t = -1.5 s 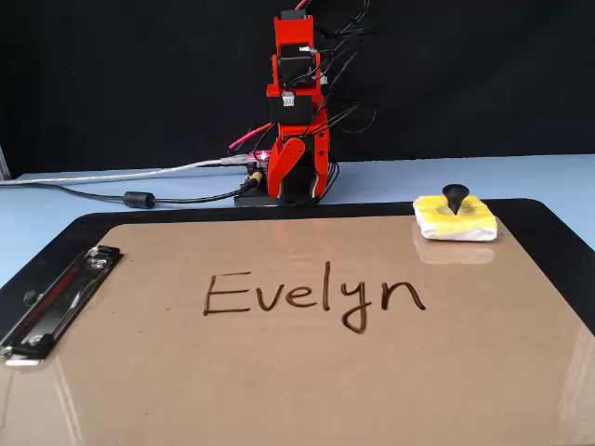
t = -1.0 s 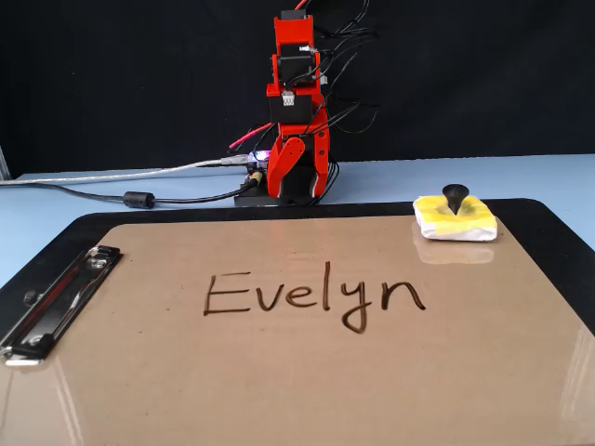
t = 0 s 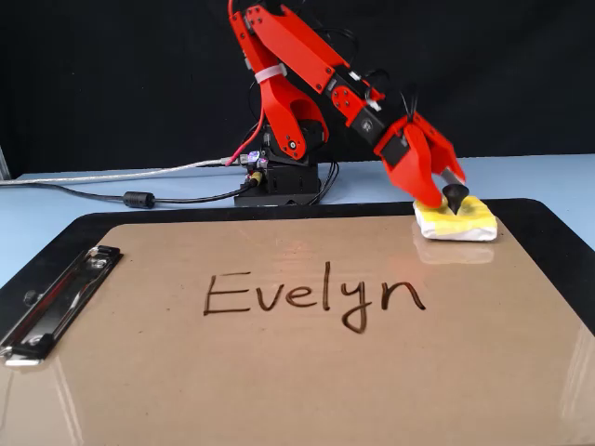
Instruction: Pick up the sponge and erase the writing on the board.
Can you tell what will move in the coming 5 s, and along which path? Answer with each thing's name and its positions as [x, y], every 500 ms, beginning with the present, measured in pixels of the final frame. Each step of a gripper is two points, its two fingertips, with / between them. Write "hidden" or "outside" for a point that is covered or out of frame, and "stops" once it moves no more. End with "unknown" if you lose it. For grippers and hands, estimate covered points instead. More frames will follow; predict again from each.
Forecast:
yellow sponge with black knob: [455, 217] [455, 218] [455, 219] [438, 221] [349, 227] [260, 234] [202, 252] [188, 293] [213, 299] [253, 242] [216, 257]
red robot gripper: [437, 204]/[462, 183] [444, 209]/[466, 190] [452, 214]/[469, 197] [438, 218]/[454, 205] [340, 223]/[361, 217] [243, 227]/[268, 229] [178, 244]/[206, 252] [162, 284]/[193, 293] [185, 293]/[218, 299] [232, 239]/[258, 242] [189, 249]/[212, 255]

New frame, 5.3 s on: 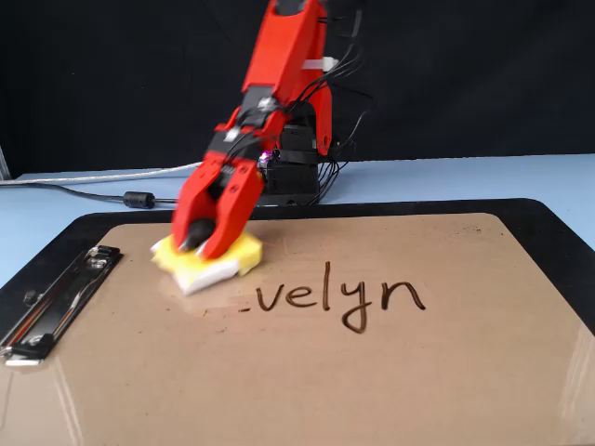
yellow sponge with black knob: [206, 258] [243, 233] [199, 303] [237, 318] [277, 245] [288, 246] [300, 246] [314, 243] [329, 261] [348, 307] [369, 309]
red robot gripper: [179, 249]/[204, 256] [221, 232]/[237, 236] [168, 301]/[189, 306] [210, 321]/[235, 322] [262, 248]/[281, 249] [275, 249]/[294, 249] [288, 249]/[307, 248] [305, 248]/[324, 246] [323, 264]/[344, 261] [342, 314]/[365, 312] [366, 316]/[390, 312]

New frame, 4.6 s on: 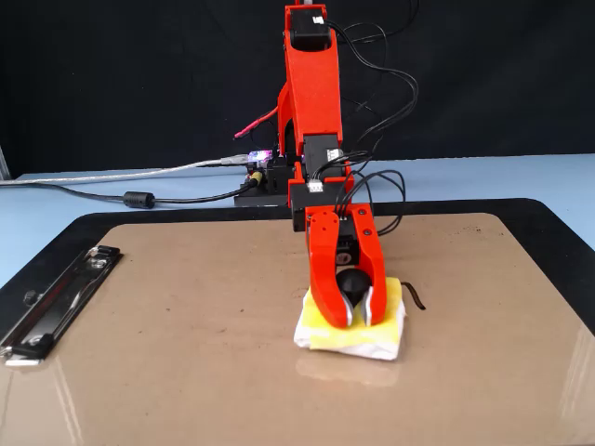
yellow sponge with black knob: [351, 318] [373, 306] [395, 295] [406, 278] [384, 251] [386, 278] [300, 305] [315, 255] [439, 205] [478, 221] [477, 223]
red robot gripper: [346, 325]/[369, 323] [371, 314]/[395, 309] [397, 302]/[422, 295] [411, 284]/[434, 277] [389, 256]/[407, 250] [385, 284]/[409, 276] [286, 307]/[308, 305] [305, 257]/[326, 256] [454, 207]/[470, 198] [500, 226]/[514, 213] [474, 176]/[509, 154]

